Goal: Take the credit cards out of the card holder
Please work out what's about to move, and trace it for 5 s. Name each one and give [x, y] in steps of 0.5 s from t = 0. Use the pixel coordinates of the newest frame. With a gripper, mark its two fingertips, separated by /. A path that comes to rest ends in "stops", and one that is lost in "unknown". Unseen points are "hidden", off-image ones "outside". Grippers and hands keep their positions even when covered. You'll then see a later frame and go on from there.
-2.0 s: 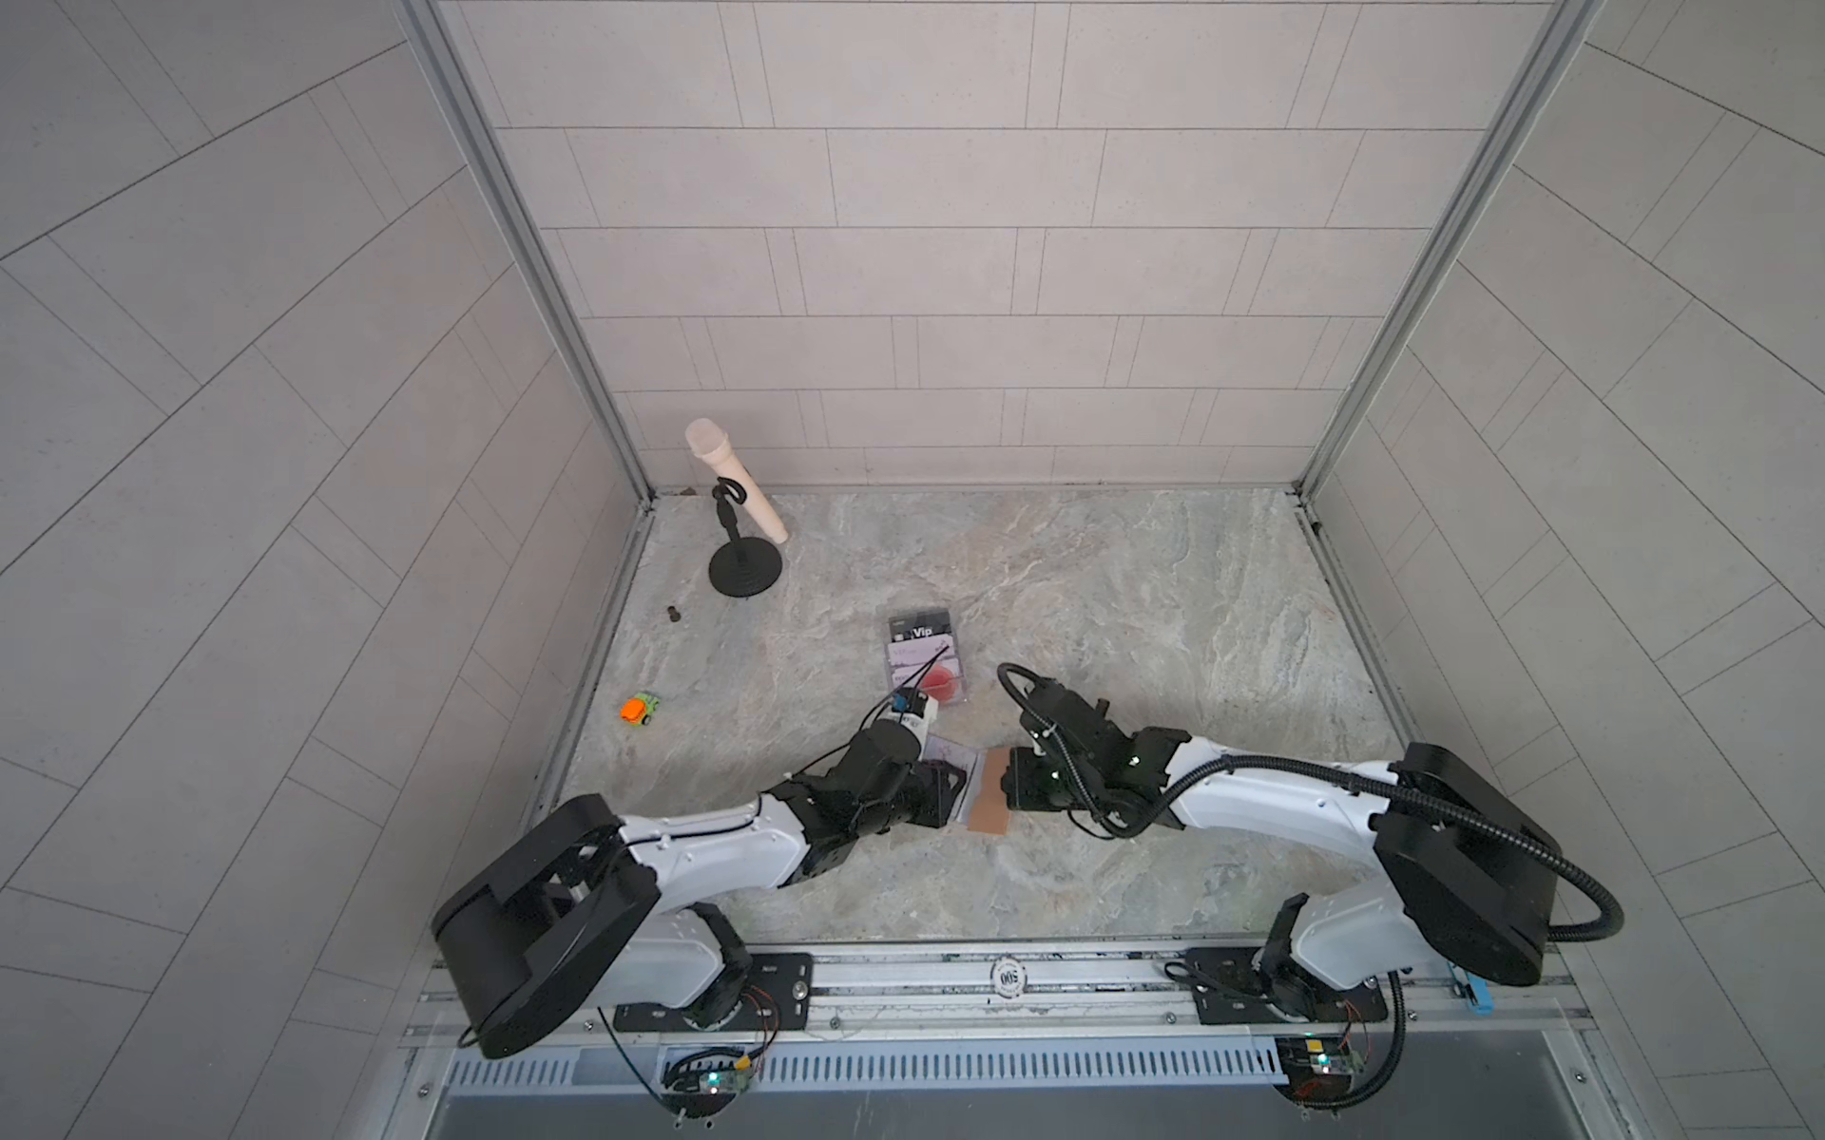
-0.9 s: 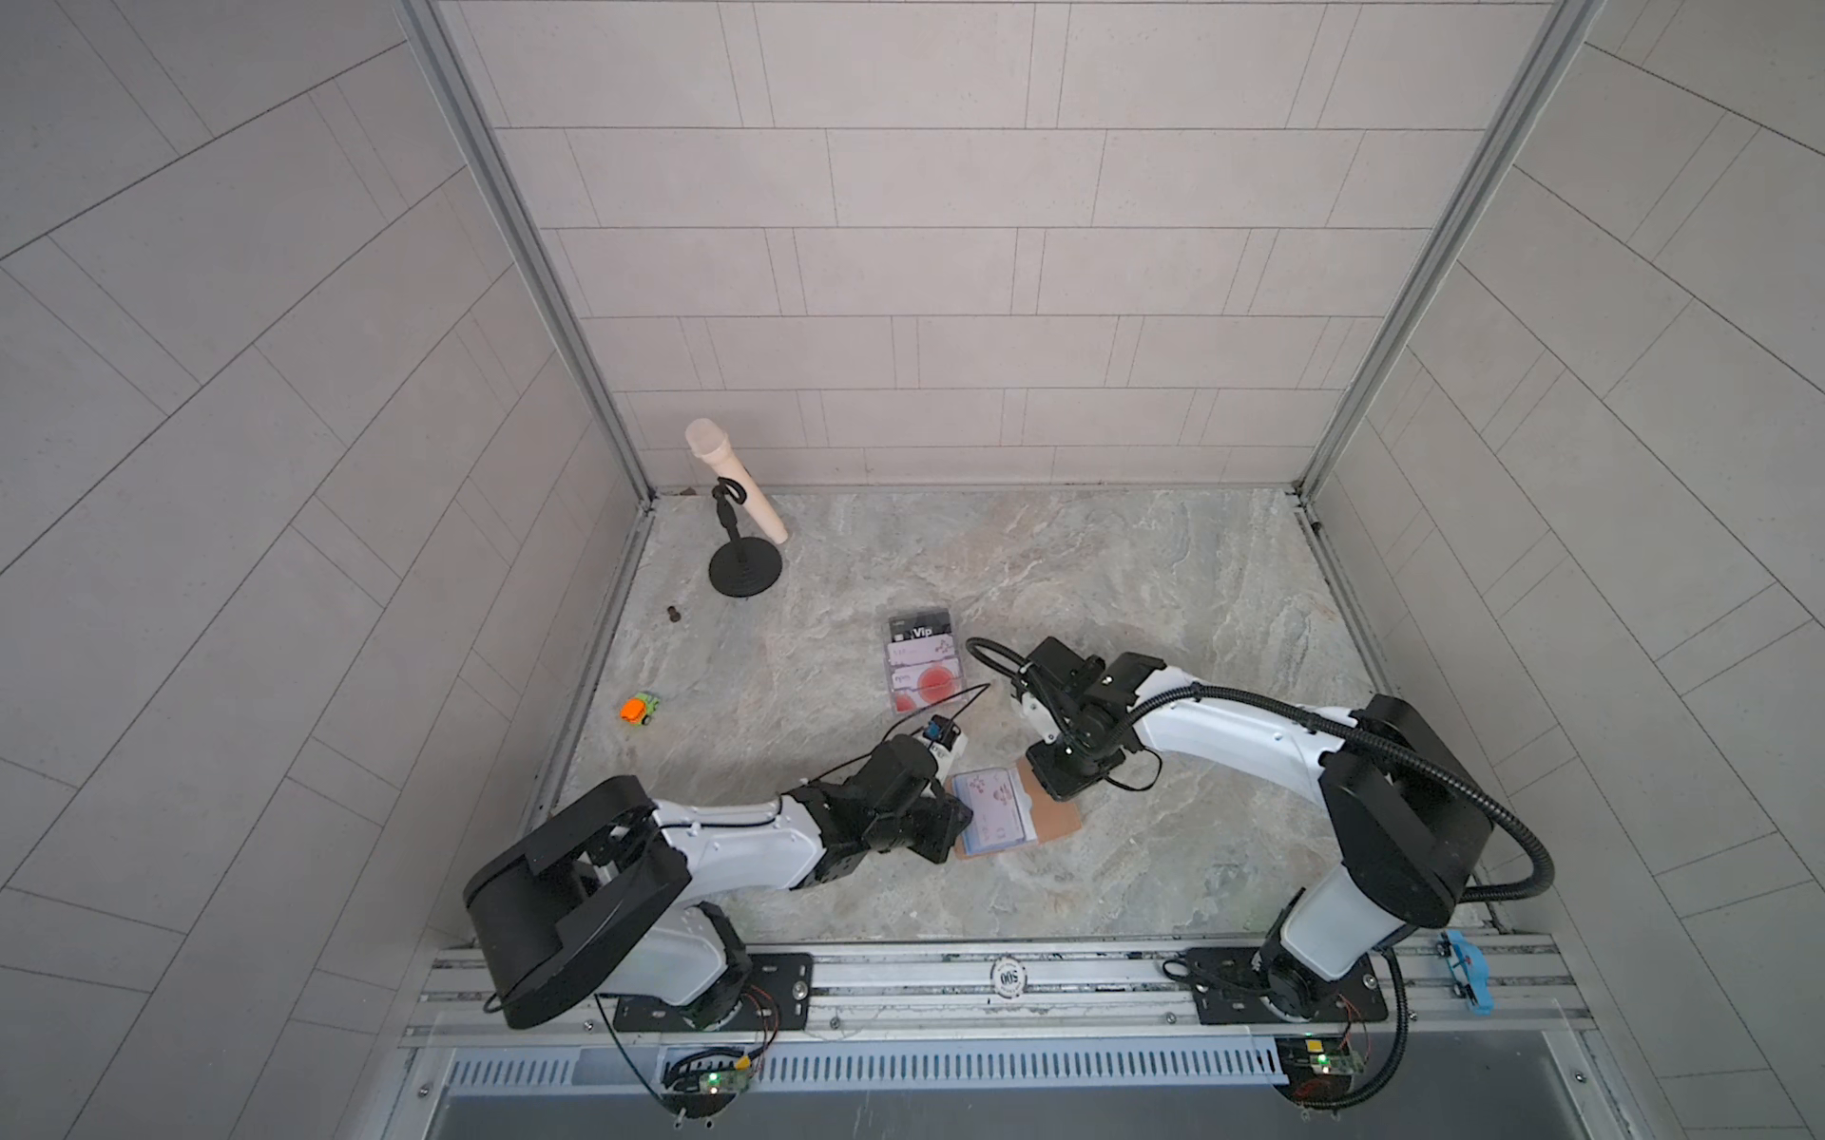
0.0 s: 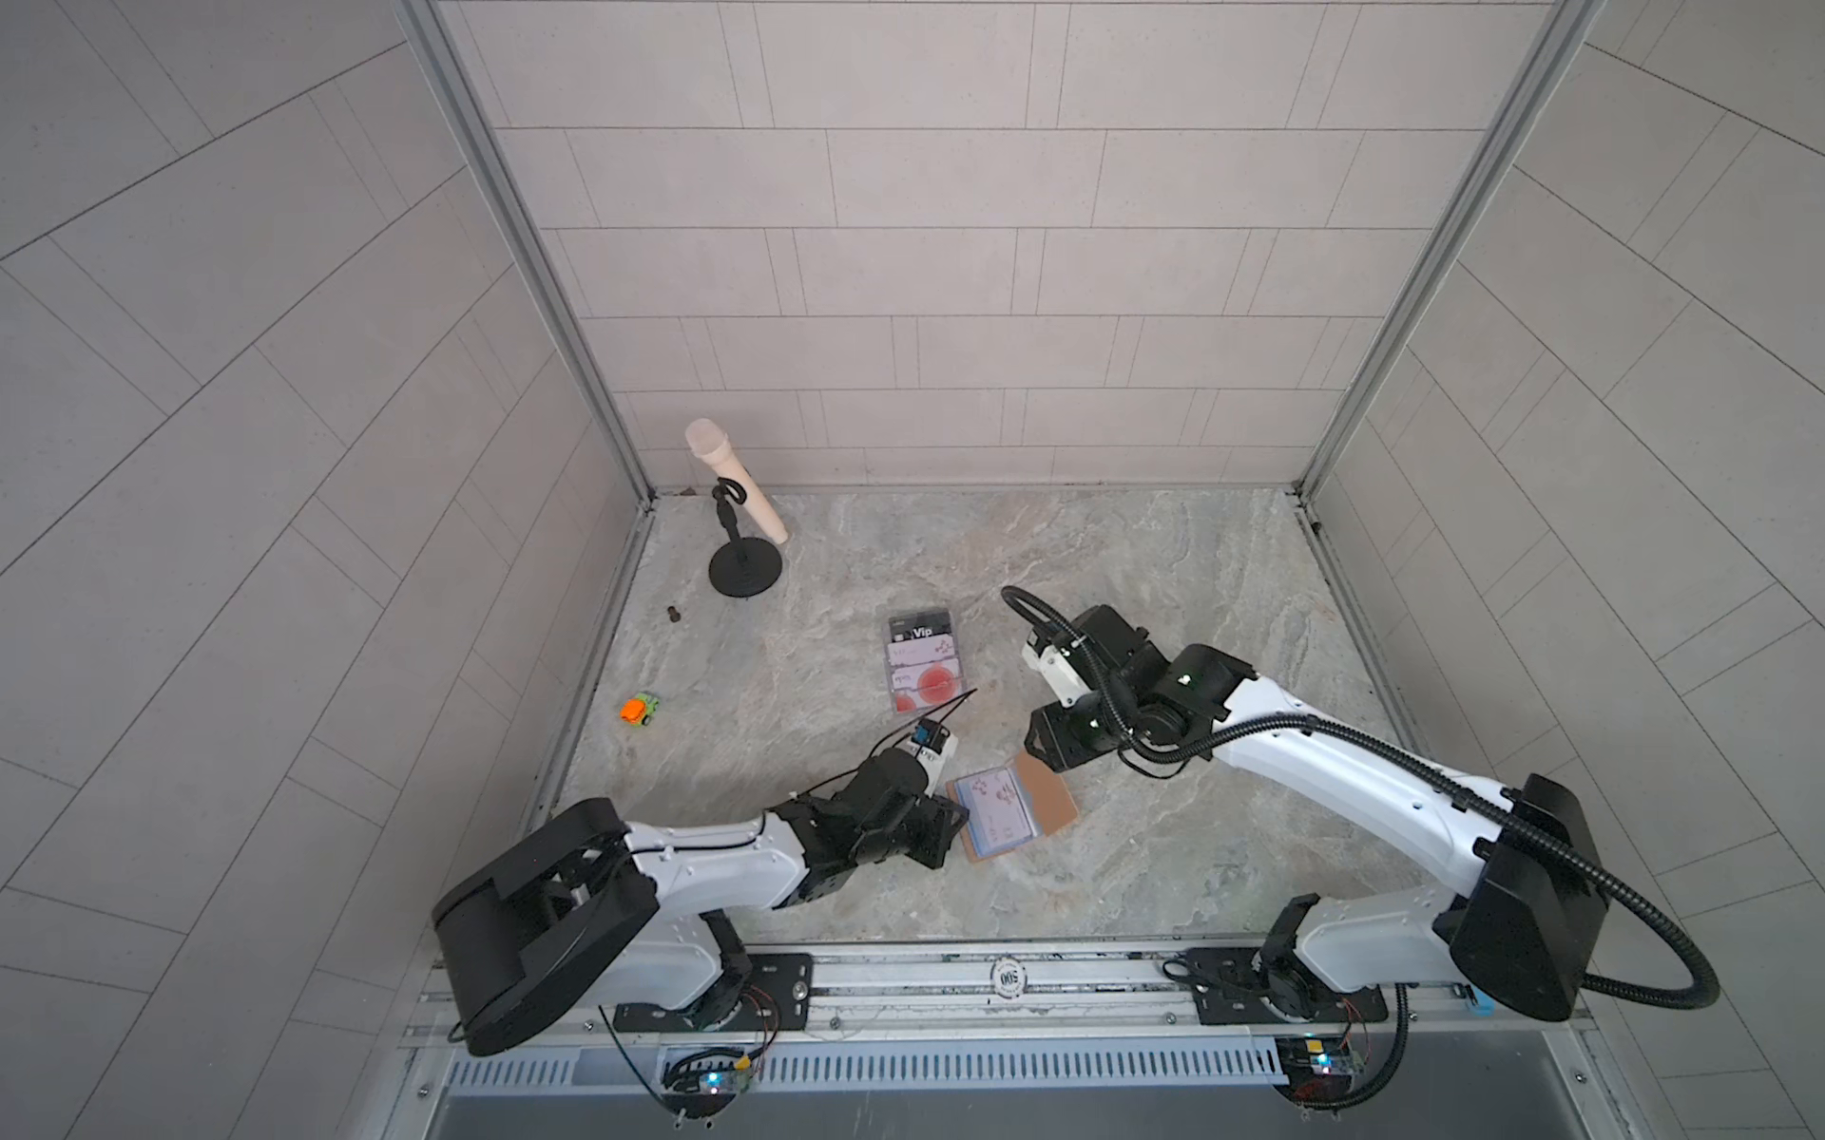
right gripper: [1041, 761]/[1027, 744] [1007, 798]/[998, 787] stops

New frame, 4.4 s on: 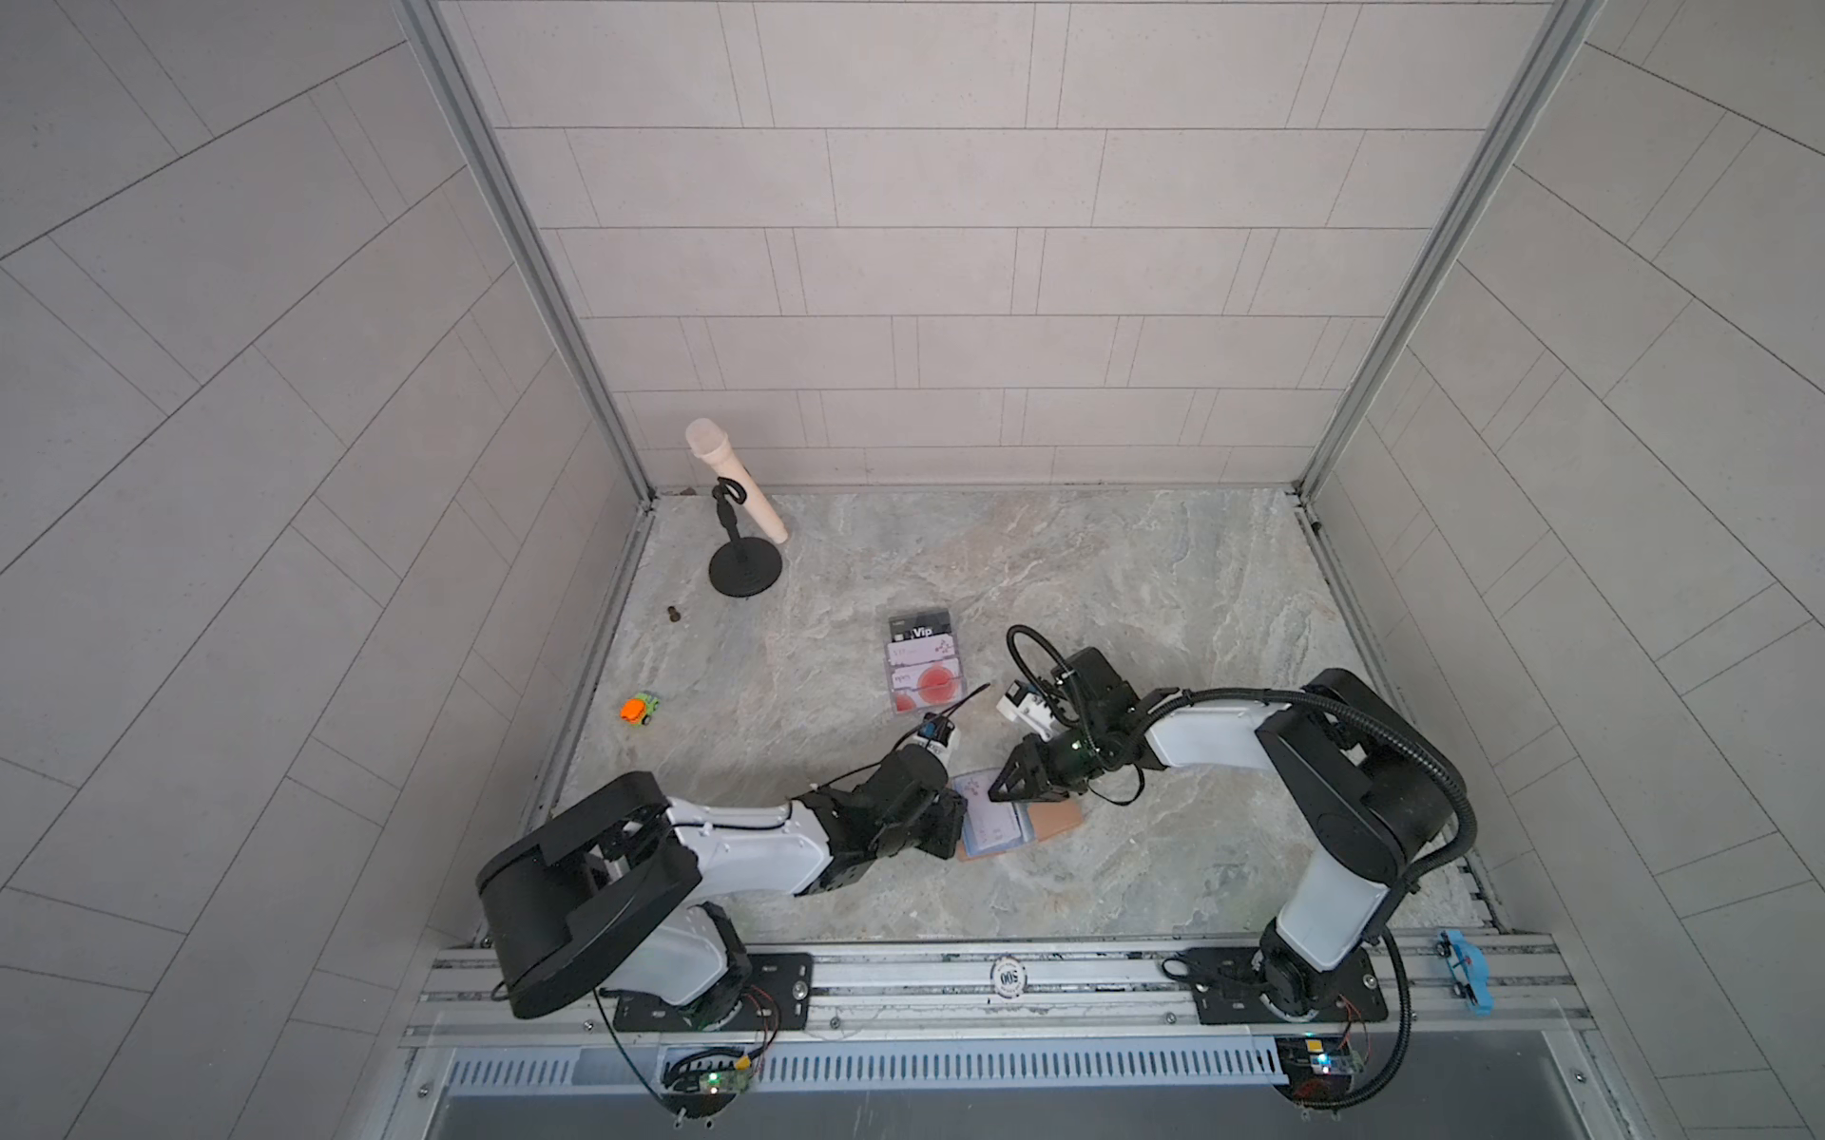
pale pink patterned credit card: [990, 807] [991, 805] [993, 800] [996, 798] [1001, 793] [1022, 773] [1044, 754] [1050, 728] [1028, 695] [1017, 691] [1011, 694]
left gripper: [955, 824]/[967, 804] [957, 822]/[969, 802] [961, 820]/[970, 800] [964, 818]/[972, 798] [964, 818]/[973, 798] [968, 818]/[980, 796] [973, 818]/[988, 794] [980, 799]/[993, 779] [993, 748]/[996, 742] [1002, 739]/[1003, 730] [1007, 725]/[1007, 715]
right gripper: [992, 801]/[987, 795] [996, 799]/[992, 793] [1001, 795]/[998, 789] [1005, 792]/[1002, 786] [1012, 787]/[1010, 781] [1035, 769]/[1032, 762] [1057, 750]/[1054, 742] [1066, 725]/[1063, 718] [1048, 692]/[1045, 686] [1037, 686]/[1036, 681] [1032, 691]/[1032, 685]

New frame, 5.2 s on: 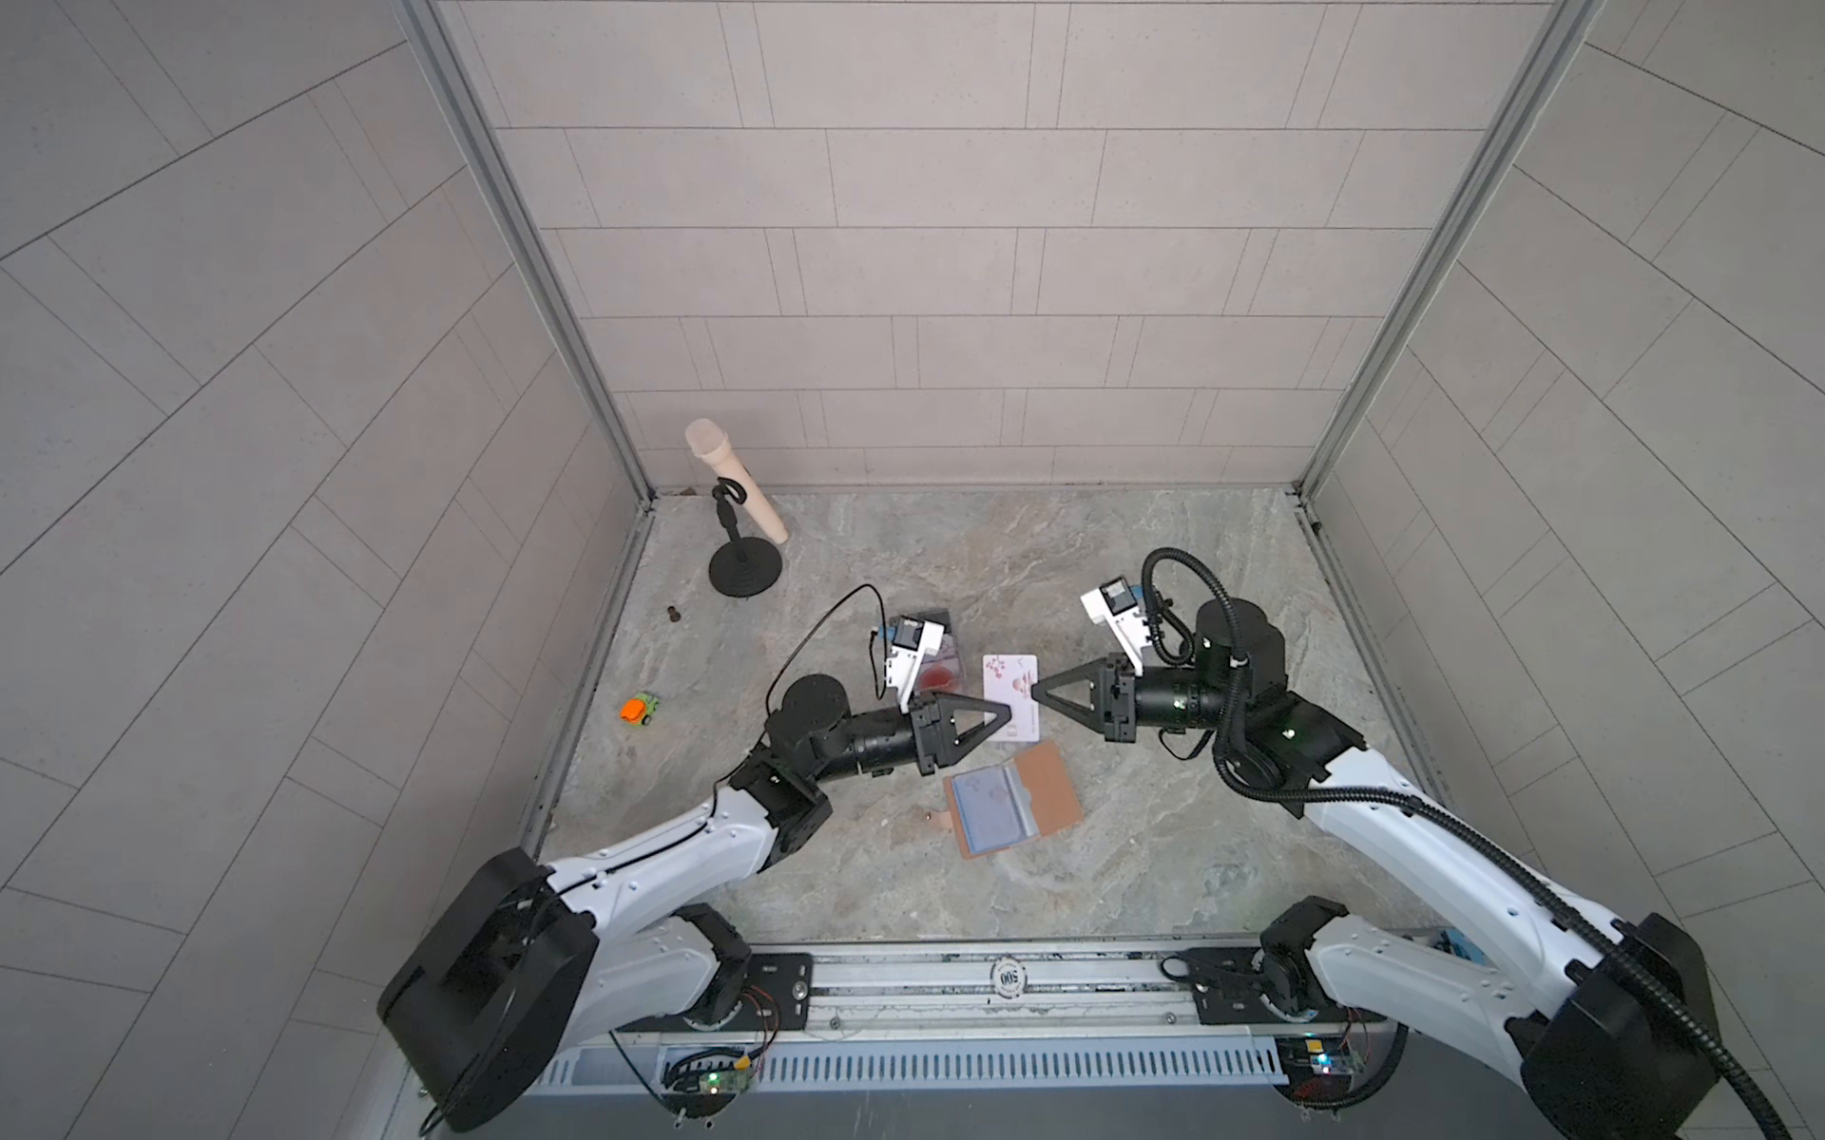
pale pink patterned credit card: [1009, 698] [981, 676] [952, 655] [928, 648] stops
left gripper: [1009, 715]/[1009, 707] [976, 693]/[978, 685] [942, 674]/[946, 666] [914, 669]/[920, 660] [910, 663]/[915, 654] [910, 646]/[915, 638] [911, 644]/[917, 636] [912, 644]/[918, 636] [910, 647]/[921, 636] stops
right gripper: [1032, 693]/[1032, 687] [1043, 708]/[1042, 700] [1056, 724]/[1053, 712] [1071, 735]/[1068, 721] stops

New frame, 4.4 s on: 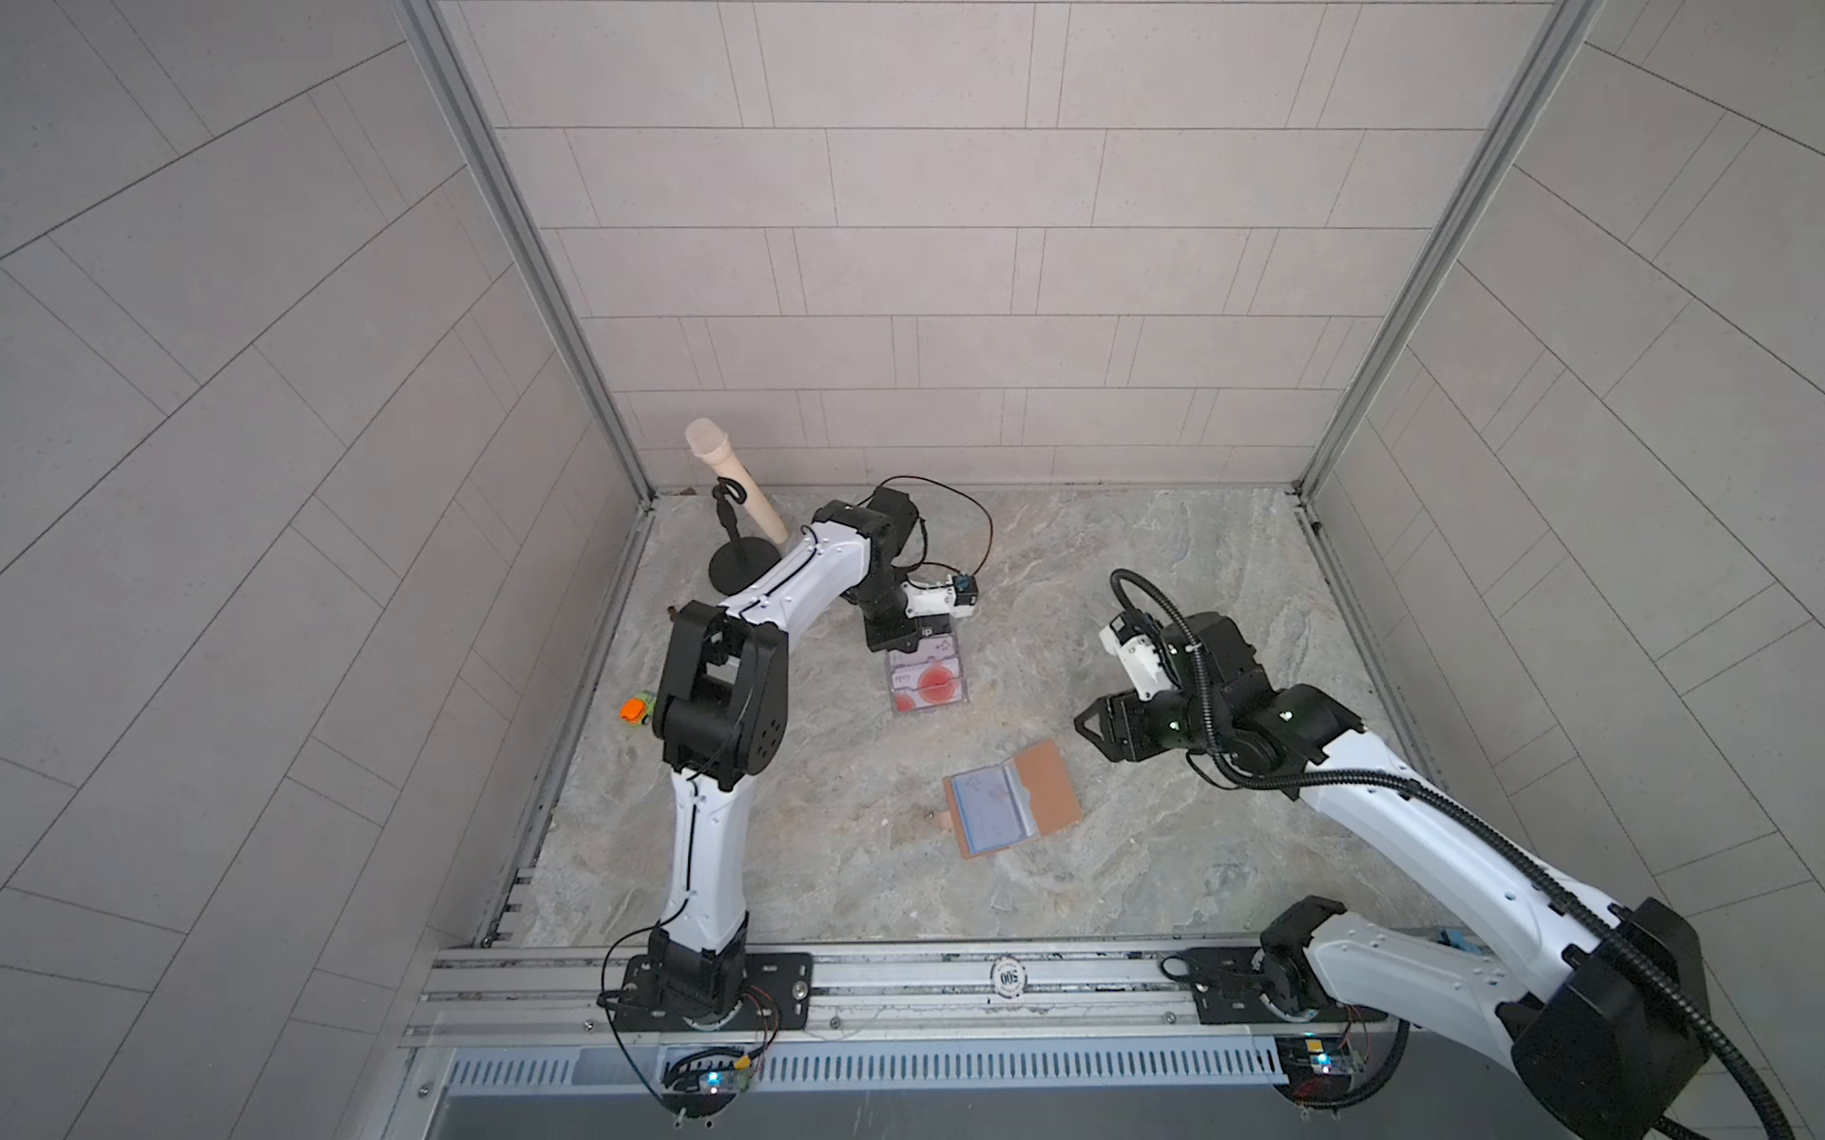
left gripper: [907, 653]/[927, 636] [908, 646]/[928, 626] [909, 638]/[929, 617] [908, 659]/[928, 633] [930, 764]/[951, 727] [963, 839]/[984, 801] [940, 846]/[952, 812] stops
right gripper: [1078, 735]/[1072, 721] [1074, 742]/[1066, 728] [1070, 750]/[1060, 735] [1061, 766]/[1049, 750] [1045, 798]/[1031, 775] [1036, 816]/[1018, 784] [1016, 821]/[996, 785] [997, 824]/[978, 786] [989, 833]/[969, 793] stops

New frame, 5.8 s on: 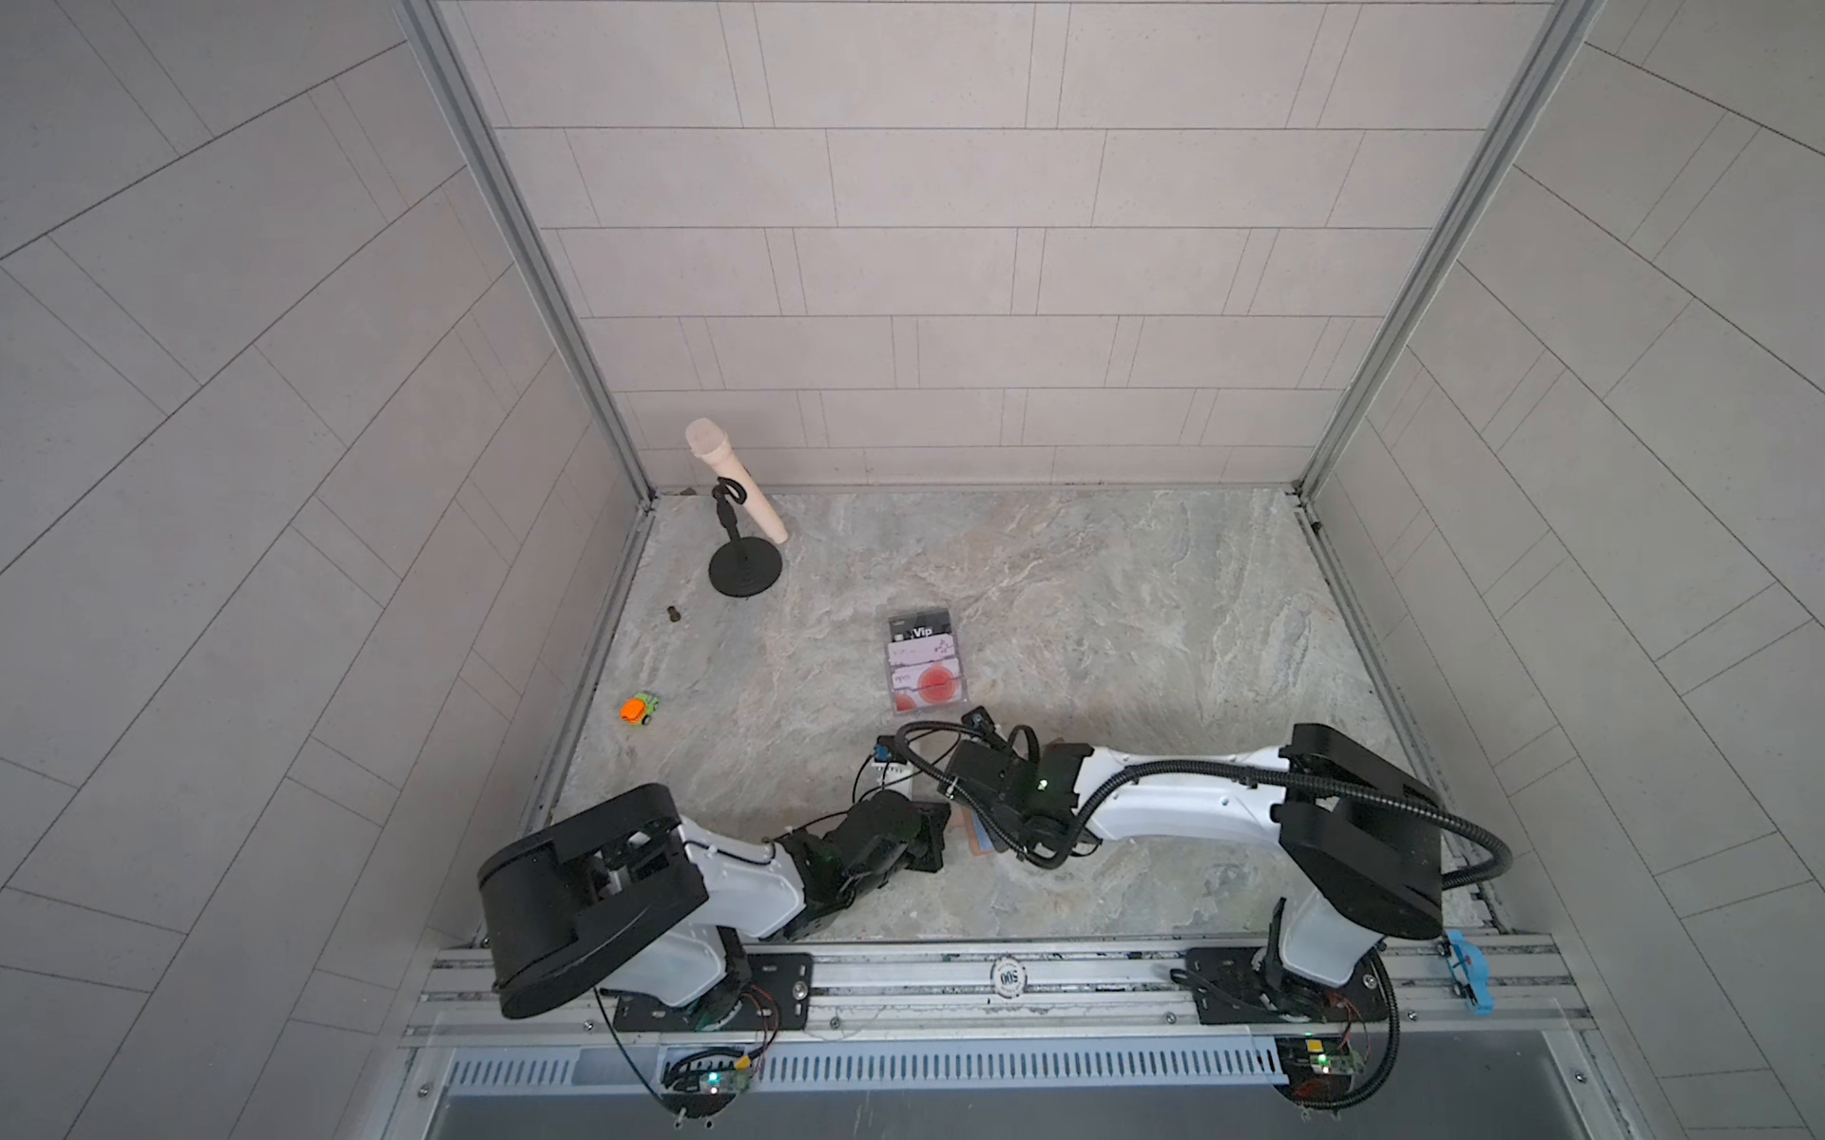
right gripper: [987, 838]/[964, 801] [981, 846]/[961, 807] [979, 846]/[961, 810] [979, 846]/[962, 812] [987, 844]/[970, 812] [1000, 840]/[983, 807] [1020, 833]/[1003, 797] [1045, 825]/[1028, 788] [1063, 821]/[1046, 784] [1065, 816]/[1047, 781] [1056, 794]/[1036, 765]

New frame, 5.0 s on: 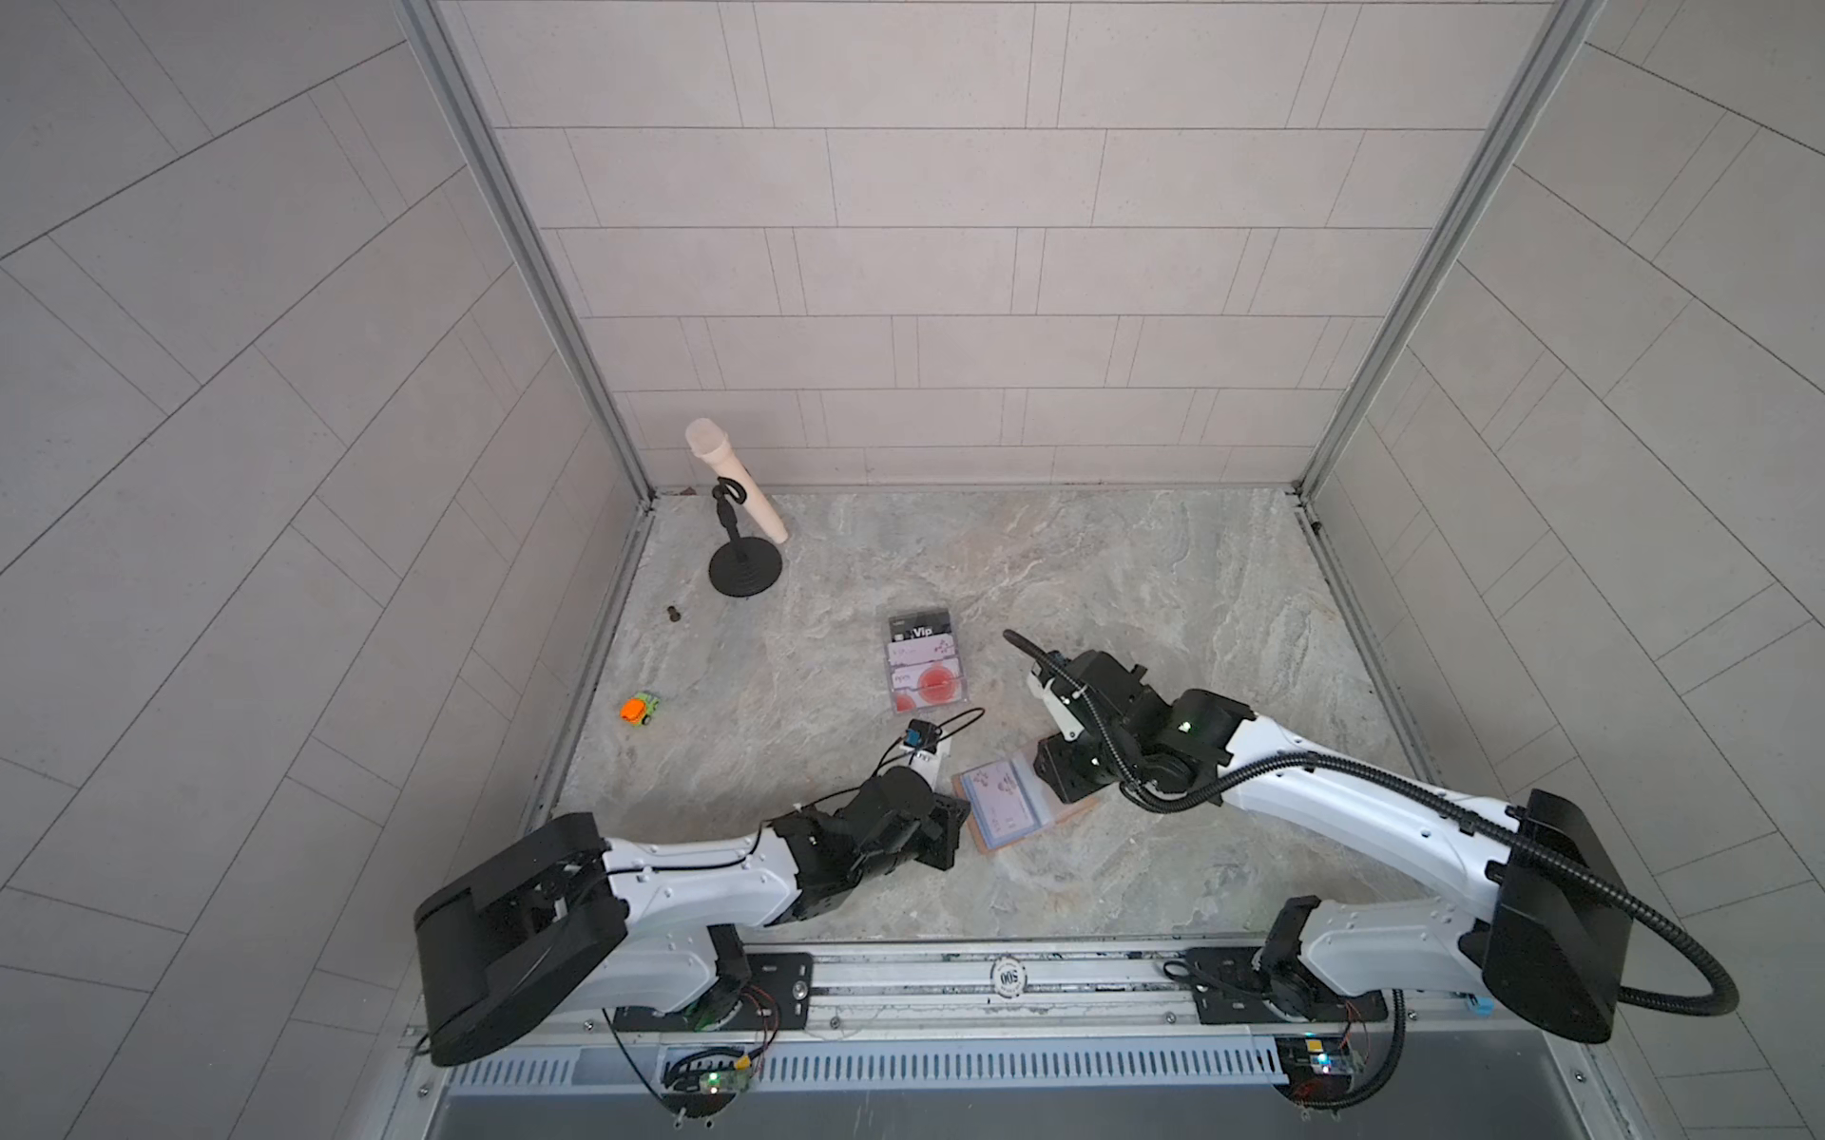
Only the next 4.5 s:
right gripper: [1055, 792]/[1035, 764] [1015, 802]/[1005, 789] [1007, 799]/[998, 790] [1016, 796]/[1008, 787] stops

